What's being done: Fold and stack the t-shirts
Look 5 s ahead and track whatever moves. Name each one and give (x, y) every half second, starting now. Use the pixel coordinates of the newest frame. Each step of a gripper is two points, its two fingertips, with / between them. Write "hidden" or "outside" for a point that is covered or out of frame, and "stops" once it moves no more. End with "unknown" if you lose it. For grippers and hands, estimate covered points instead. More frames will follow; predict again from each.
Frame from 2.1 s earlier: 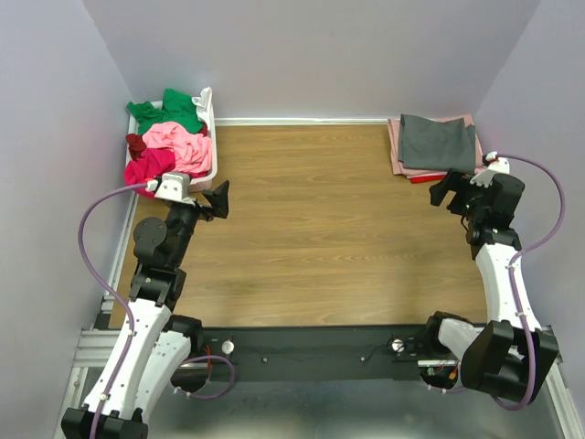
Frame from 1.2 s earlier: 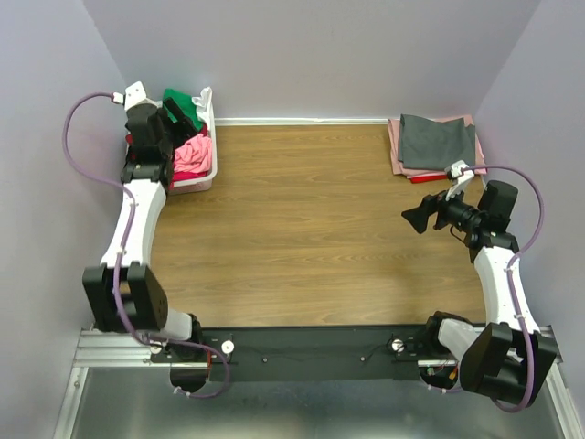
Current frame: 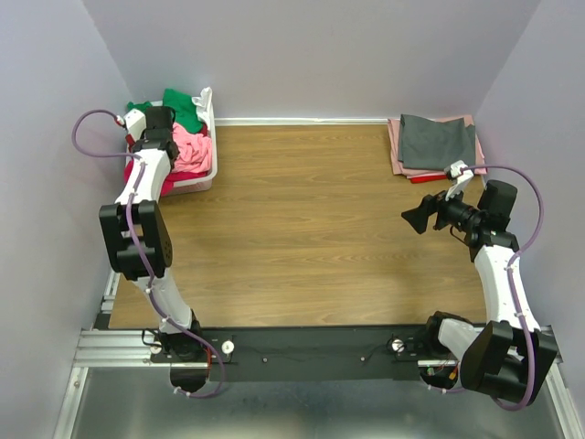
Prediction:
crimson t-shirt: (155, 171) (162, 160) (145, 128) (186, 123) (276, 173) (308, 230) (303, 243) stops
robot's left gripper: (159, 162)/(159, 162) (121, 104)/(121, 104) (105, 46)/(105, 46) (166, 11)/(166, 11) (248, 44)/(248, 44) (306, 145)/(306, 145) (293, 186)/(298, 189) (246, 198)/(274, 200) (256, 227)/(281, 228) (270, 205)/(294, 209) (276, 211)/(298, 217)
robot's right gripper: (404, 212)/(425, 201) (404, 212)/(425, 201) (403, 213)/(425, 202) (404, 213)/(425, 202) (404, 213)/(426, 202) (404, 214)/(426, 202) (403, 215)/(424, 203) (372, 246)/(381, 229) (353, 249)/(363, 238) (353, 245)/(358, 241) (354, 245)/(355, 244)

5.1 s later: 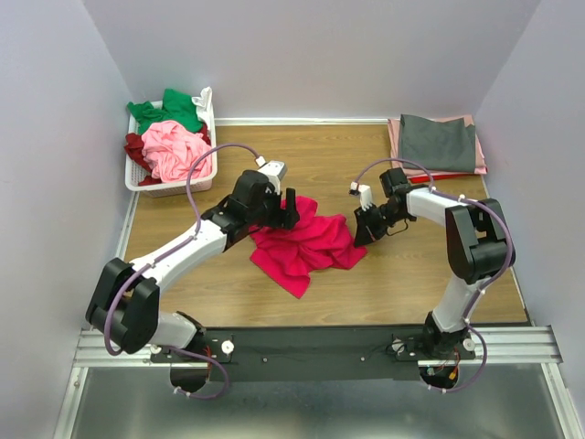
crimson t-shirt: (303, 243) (303, 243) (303, 243) (303, 243) (304, 242) (316, 204) (326, 194) (327, 184) (316, 188) (308, 212) (315, 241)
robot's left gripper: (277, 211)/(299, 217) (274, 211)/(296, 217) (274, 205)/(296, 212) (296, 194)/(316, 203) (302, 204)/(302, 204) (246, 158)/(246, 158) (212, 148)/(212, 148) (228, 130)/(228, 130) (225, 61)/(225, 61) (259, 239)/(266, 241) (246, 227)/(267, 232)
robot's right gripper: (354, 245)/(354, 245) (354, 245)/(354, 245) (355, 246)/(355, 246) (355, 247)/(355, 247) (360, 238)/(360, 238) (412, 150)/(412, 150) (466, 116)/(466, 116) (445, 117)/(445, 117) (444, 85)/(444, 85) (420, 240)/(422, 237) (397, 244)/(417, 223)

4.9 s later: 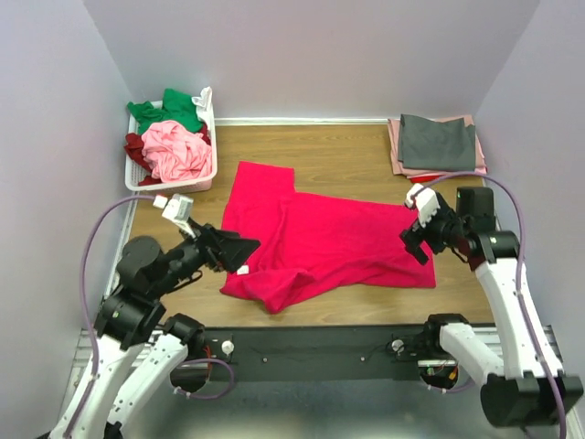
robot's left gripper: (240, 233)/(260, 240) (247, 192)/(270, 193) (243, 153)/(257, 154) (236, 154)/(248, 155) (231, 166)/(242, 166) (215, 170)/(226, 170) (225, 161)/(237, 161) (236, 165)/(246, 165) (242, 165)/(246, 165) (243, 166)/(243, 166) (235, 153)/(235, 153)
robot's right gripper: (406, 247)/(427, 224) (385, 232)/(404, 220) (409, 213)/(427, 212) (407, 213)/(424, 213) (407, 213)/(423, 213) (406, 213)/(423, 213) (406, 214)/(422, 213) (406, 214)/(422, 213) (407, 213)/(423, 213) (410, 213)/(427, 213) (422, 218)/(439, 220)

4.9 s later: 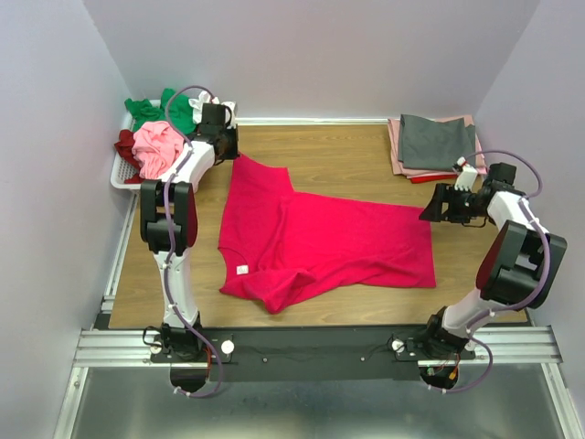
crimson t-shirt: (314, 239) (314, 238) (316, 231) (331, 195) (346, 160) (348, 146) (320, 243) (317, 278) (314, 264) (315, 245) (316, 244)
robot's left gripper: (235, 155)/(235, 155) (236, 152)/(236, 152) (237, 152)/(237, 152) (240, 149)/(240, 149) (216, 83)/(216, 83) (89, 48)/(89, 48) (134, 71)/(134, 71) (240, 142)/(240, 142) (241, 138)/(241, 138) (227, 122)/(227, 122) (232, 131)/(232, 131)
robot's right gripper: (420, 217)/(439, 218) (424, 216)/(433, 218) (423, 211)/(427, 212) (429, 206)/(429, 206) (489, 124)/(489, 124) (583, 84)/(583, 84) (543, 109)/(543, 109) (436, 190)/(436, 190) (430, 178)/(430, 178) (424, 160)/(424, 160) (421, 164)/(421, 164)

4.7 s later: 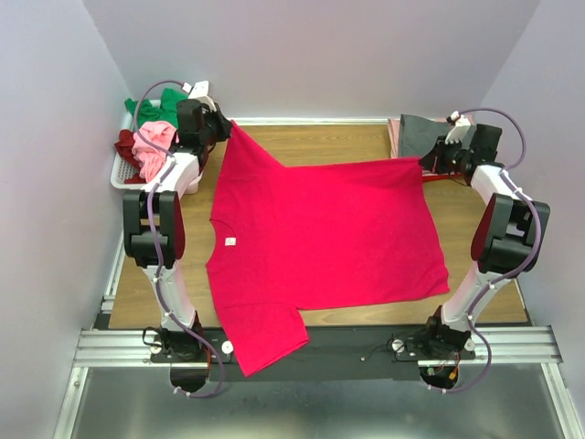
crimson t-shirt: (315, 242) (317, 245) (317, 247) (317, 249) (317, 250) (317, 252) (318, 254) (319, 256) (319, 260) stops
robot's left gripper: (229, 123)/(229, 123) (233, 141)/(233, 141) (229, 148)/(229, 148) (226, 156)/(226, 156) (224, 167)/(224, 167) (219, 164)/(219, 164) (221, 173)/(221, 173) (223, 186)/(223, 186) (224, 193)/(224, 193) (227, 202)/(227, 202) (229, 206)/(229, 206)
robot's right gripper: (420, 162)/(420, 162) (421, 169)/(421, 169) (424, 172)/(424, 172) (424, 174)/(424, 174) (425, 172)/(425, 172) (425, 172)/(425, 172) (426, 173)/(426, 173) (427, 178)/(427, 178) (430, 183)/(430, 183) (436, 196)/(456, 193) (429, 194)/(447, 192)

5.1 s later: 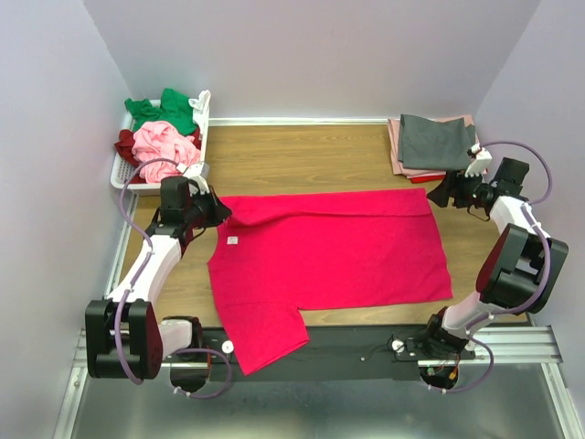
robot's left gripper: (231, 211)/(231, 211) (219, 211)/(238, 207) (242, 209)/(255, 208) (246, 214)/(258, 215) (255, 219)/(257, 219) (262, 220)/(262, 220) (274, 250)/(276, 251) (264, 218)/(276, 221) (266, 237)/(266, 237) (263, 244)/(269, 245) (234, 190)/(251, 192)
robot's right gripper: (428, 195)/(446, 193) (426, 195)/(444, 193) (424, 194)/(441, 192) (424, 194)/(441, 192) (424, 195)/(441, 193) (424, 195)/(441, 193) (424, 196)/(441, 194) (423, 197)/(439, 196) (420, 204)/(435, 203) (420, 204)/(436, 203) (416, 199)/(433, 199)

